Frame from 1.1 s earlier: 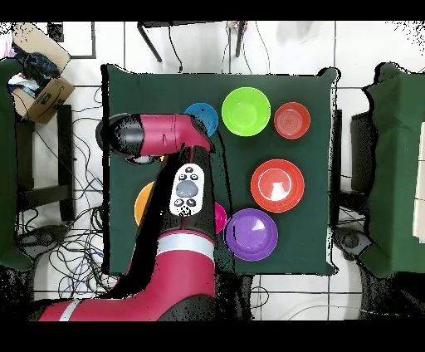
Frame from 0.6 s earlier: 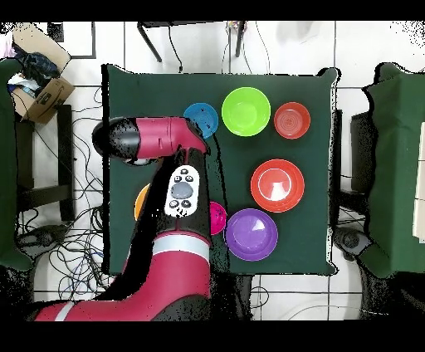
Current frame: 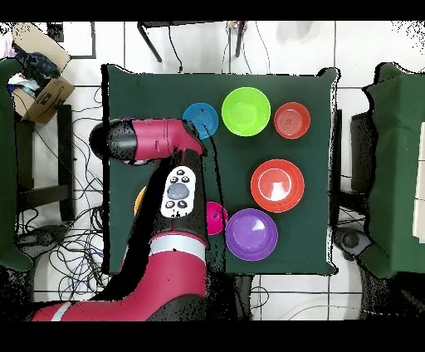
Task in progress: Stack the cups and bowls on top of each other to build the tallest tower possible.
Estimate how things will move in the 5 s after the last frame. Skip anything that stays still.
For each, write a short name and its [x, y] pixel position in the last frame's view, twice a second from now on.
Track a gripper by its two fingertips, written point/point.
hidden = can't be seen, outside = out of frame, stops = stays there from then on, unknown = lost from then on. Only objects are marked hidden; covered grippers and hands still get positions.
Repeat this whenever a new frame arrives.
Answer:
yellow cup: hidden hidden hidden hidden hidden hidden hidden hidden [163, 173] [151, 192] [139, 205]
gripper: [151, 137]/[165, 139] [149, 135]/[163, 138] [147, 138]/[160, 140] [152, 145]/[165, 147] [160, 152]/[172, 153] [161, 147]/[173, 148] [169, 148]/[169, 148] [169, 153]/[169, 153] [162, 154]/[162, 154] [154, 172]/[154, 172] [139, 192]/[139, 192]

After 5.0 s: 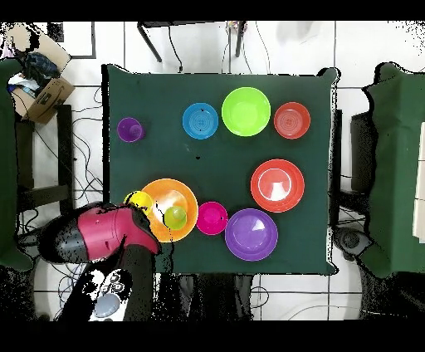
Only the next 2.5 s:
yellow cup: [139, 205] [141, 209] [153, 209] [159, 208] [160, 204] [159, 204]
gripper: [129, 203]/[129, 203] [132, 207]/[132, 207] [145, 207]/[145, 207] [150, 208]/[150, 208] [148, 205]/[157, 205] [149, 203]/[161, 203]

